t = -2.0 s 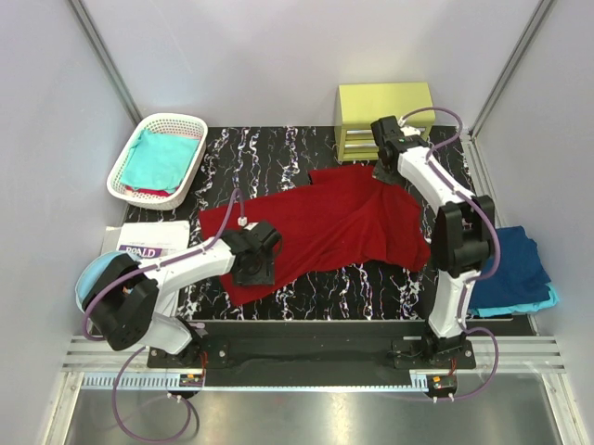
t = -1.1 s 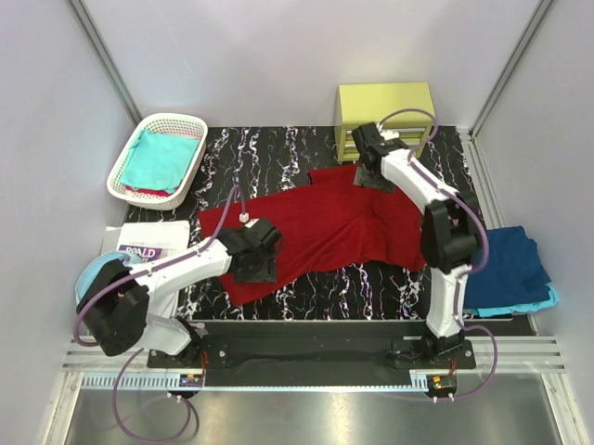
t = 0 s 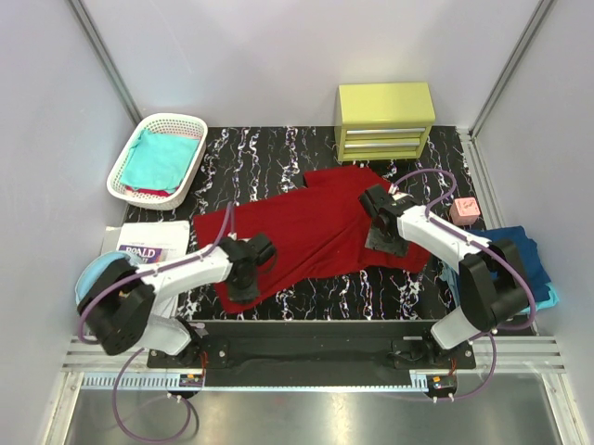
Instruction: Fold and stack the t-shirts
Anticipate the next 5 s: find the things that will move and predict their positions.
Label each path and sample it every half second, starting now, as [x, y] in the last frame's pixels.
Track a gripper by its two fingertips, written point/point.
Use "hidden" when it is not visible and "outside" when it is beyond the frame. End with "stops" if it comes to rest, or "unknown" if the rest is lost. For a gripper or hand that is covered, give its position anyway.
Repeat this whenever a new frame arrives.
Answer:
red t-shirt: [313, 235] [306, 245] [306, 245] [306, 245] [306, 245] [306, 245] [306, 245] [306, 245] [306, 245] [310, 248] [310, 252]
left gripper: [238, 300]/[249, 300] [221, 310]/[233, 308] [221, 282]/[264, 276] [240, 275]/[275, 276] [236, 269]/[267, 270] [233, 266]/[263, 266] [233, 264]/[263, 264] [231, 265]/[262, 265] [231, 265]/[262, 265] [232, 266]/[262, 266] [246, 267]/[275, 271]
right gripper: [368, 247]/[404, 256] [367, 245]/[403, 253] [366, 242]/[397, 249] [376, 254]/[400, 259] [385, 266]/[404, 269] [387, 268]/[407, 272] [382, 257]/[409, 264] [378, 260]/[410, 267] [385, 271]/[399, 273] [396, 276]/[407, 280] [411, 283]/[421, 287]

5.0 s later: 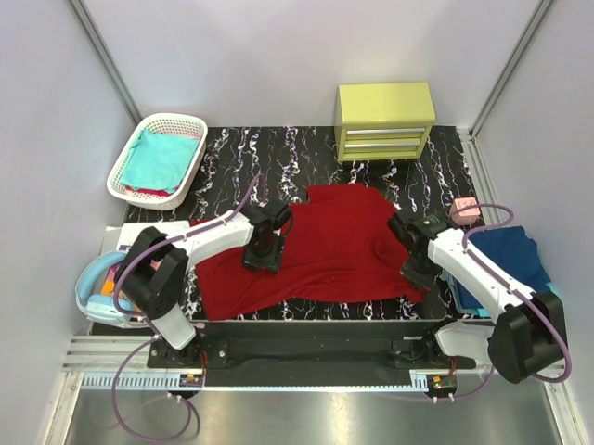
red t-shirt: [310, 252] [318, 254] [318, 254] [318, 254] [318, 254] [318, 254] [321, 253] [329, 249] [336, 239] stops
left gripper: [246, 267]/[276, 271] [237, 256]/[278, 261] [228, 238]/[269, 236] [228, 239]/[268, 234] [227, 244]/[266, 240] [227, 245]/[265, 241] [228, 246]/[265, 242] [228, 247]/[265, 244] [231, 221]/[268, 216] [220, 201]/[252, 194] [222, 197]/[252, 190]
right gripper: [411, 283]/[421, 287] [386, 244]/[431, 266] [366, 197]/[402, 211] [342, 164]/[379, 176] [333, 181]/[365, 187] [336, 184]/[361, 189] [349, 188]/[358, 190] [366, 183]/[376, 186] [376, 172]/[385, 175] [376, 177]/[385, 179] [375, 178]/[385, 180]

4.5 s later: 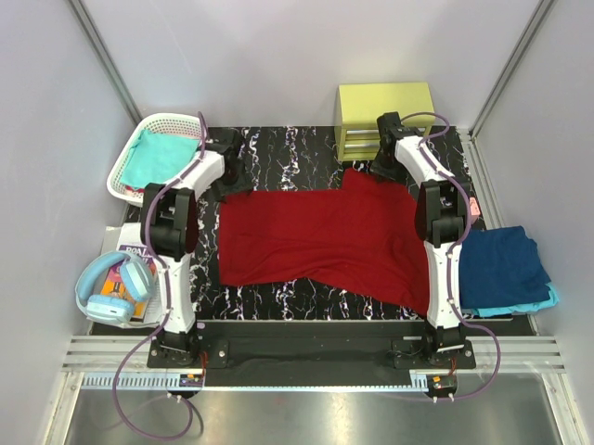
red t-shirt: [337, 238] [337, 238] [337, 238] [337, 238] [337, 237] [340, 244] [344, 258] stops
left gripper: [219, 199]/[251, 192] [222, 196]/[252, 190] [225, 193]/[252, 188] [233, 191]/[242, 190] [230, 188]/[239, 187] [238, 204]/[247, 203] [233, 232]/[242, 231] [225, 252]/[235, 251] [217, 243]/[248, 237] [220, 241]/[257, 235] [221, 242]/[259, 236]
right gripper: [376, 177]/[385, 180] [375, 178]/[385, 180] [375, 178]/[384, 181] [375, 179]/[384, 182] [380, 167]/[389, 170] [388, 187]/[397, 190] [385, 224]/[395, 226] [389, 248]/[400, 251] [382, 222]/[409, 230] [365, 221]/[393, 228] [361, 232]/[387, 237]

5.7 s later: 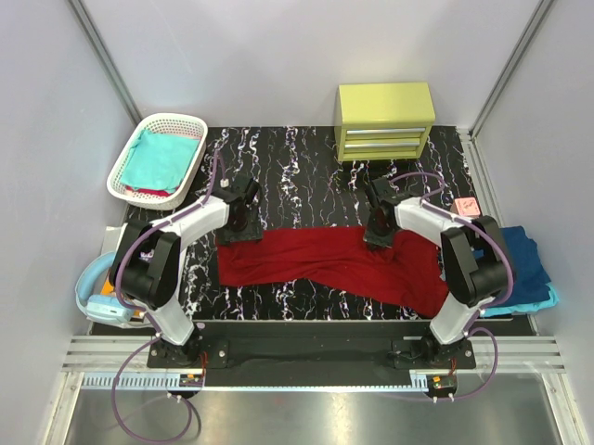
left gripper: [221, 244]/[260, 239] [223, 246]/[261, 242] [227, 248]/[264, 246] [227, 248]/[264, 246] [229, 255]/[264, 253] [223, 251]/[260, 248] [230, 250]/[267, 248] [242, 257]/[276, 256] [246, 261]/[277, 261] stops
right gripper: [371, 247]/[382, 248] [372, 265]/[384, 266] [365, 265]/[386, 269] [363, 233]/[391, 238] [373, 247]/[395, 251] [375, 249]/[390, 252] [374, 248]/[393, 251] [378, 244]/[405, 250] [381, 252]/[411, 260] [380, 265]/[407, 273] [376, 269]/[407, 278]

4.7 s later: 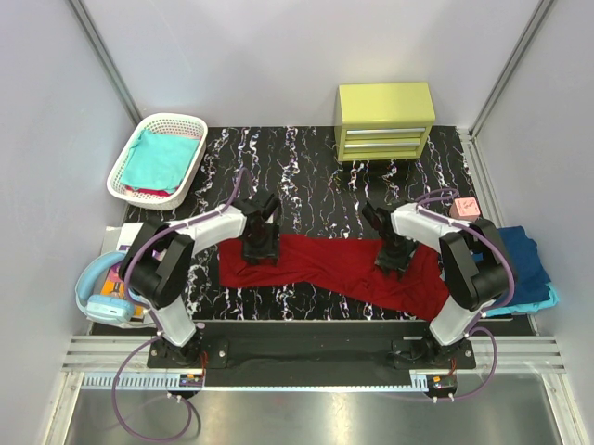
red t-shirt: [344, 269] [344, 270] [341, 270] [335, 269] [322, 259] [309, 249] [314, 244] [313, 246] stops
left gripper: [246, 262]/[276, 261] [247, 264]/[275, 264] [247, 267]/[275, 266] [251, 271]/[269, 270] [260, 284]/[270, 285] [276, 296]/[287, 297] [315, 292]/[325, 293] [309, 287]/[335, 293] [276, 269]/[313, 273] [272, 232]/[307, 236] [287, 218]/[320, 222]
right gripper: [378, 269]/[404, 276] [374, 269]/[411, 279] [377, 271]/[402, 278] [380, 270]/[392, 274] [371, 233]/[381, 236] [344, 193]/[355, 195] [324, 186]/[334, 187] [310, 188]/[333, 191] [324, 166]/[366, 177] [352, 199]/[390, 221] [343, 225]/[380, 231]

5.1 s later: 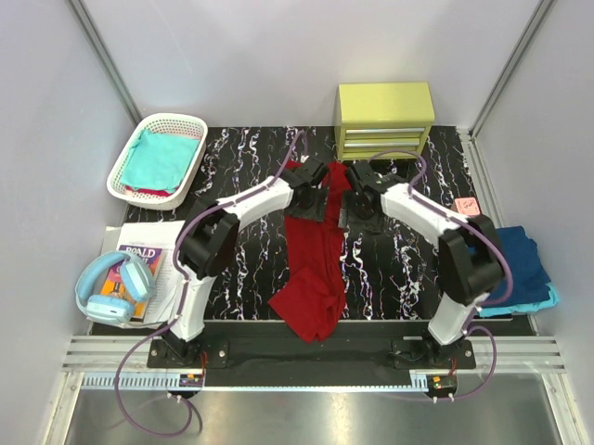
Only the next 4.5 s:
red t-shirt: [315, 249] [315, 249] [315, 249] [310, 248] [298, 234] stops
left gripper: [289, 217]/[321, 221] [270, 214]/[302, 217] [276, 208]/[305, 210] [291, 202]/[302, 203] [272, 188]/[281, 188] [255, 181]/[285, 176] [250, 203]/[290, 200] [260, 258]/[300, 262] [257, 275]/[300, 280] [255, 282]/[296, 286]
right gripper: [342, 227]/[379, 232] [325, 210]/[355, 215] [323, 210]/[347, 214] [323, 202]/[334, 204] [315, 186]/[325, 188] [310, 177]/[340, 181] [318, 192]/[359, 197] [333, 233]/[374, 238] [330, 295]/[366, 297] [321, 294]/[358, 295]

